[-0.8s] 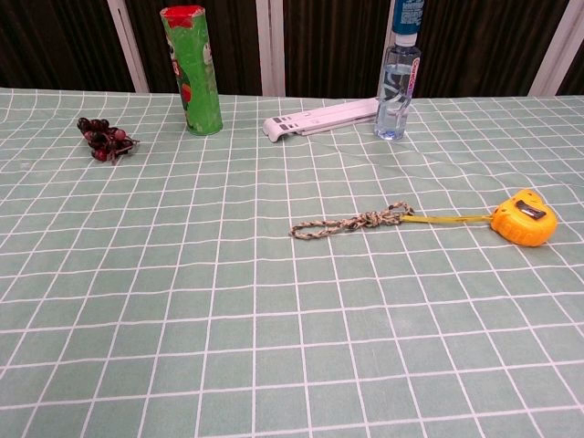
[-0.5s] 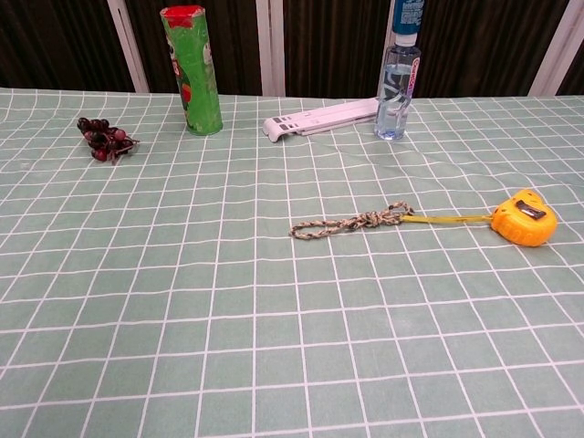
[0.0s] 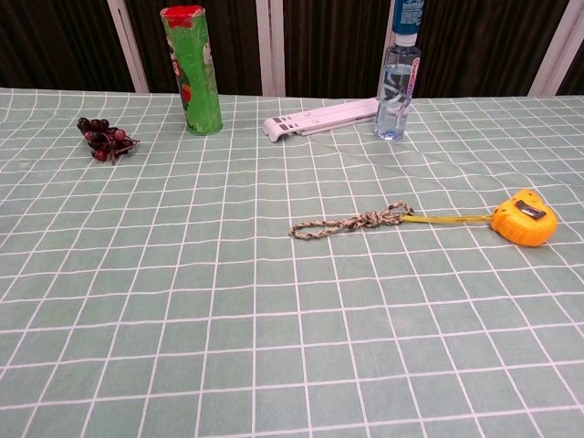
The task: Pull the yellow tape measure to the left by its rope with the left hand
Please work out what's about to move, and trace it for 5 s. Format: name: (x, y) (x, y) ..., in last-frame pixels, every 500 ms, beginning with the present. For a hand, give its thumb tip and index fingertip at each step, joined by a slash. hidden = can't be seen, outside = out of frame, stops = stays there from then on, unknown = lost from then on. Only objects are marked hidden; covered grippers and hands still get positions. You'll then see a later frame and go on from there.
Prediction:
yellow tape measure: (522, 218) (522, 218) (522, 218) (522, 218) (522, 218) (522, 218) (522, 218) (522, 218) (468, 217) (398, 216) (261, 216)
braided rope loop: (353, 222) (353, 222) (353, 222) (353, 222) (353, 222) (353, 222) (353, 222) (355, 225) (302, 204) (231, 180) (91, 159)
left robot hand: outside (187, 147)/(217, 98) (257, 194)/(275, 162) (298, 222)/(308, 203) (309, 234)/(316, 220) (312, 241)/(318, 230) (314, 239)/(318, 230) (308, 231)/(310, 224) (251, 199)/(254, 193) (175, 165)/(179, 159) (54, 132)/(58, 126)

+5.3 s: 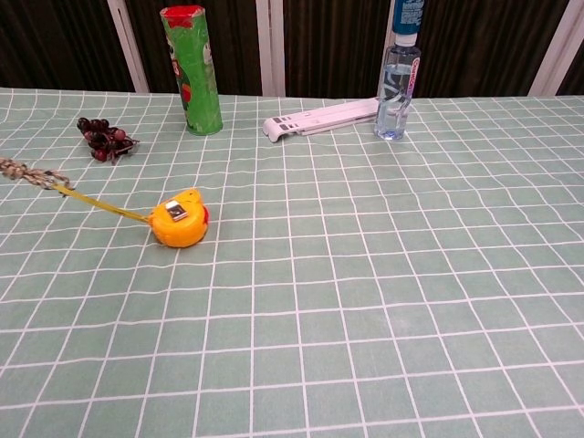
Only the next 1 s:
yellow tape measure: (177, 219) (149, 221) (149, 221)
braided rope loop: (14, 170) (14, 227) (14, 227)

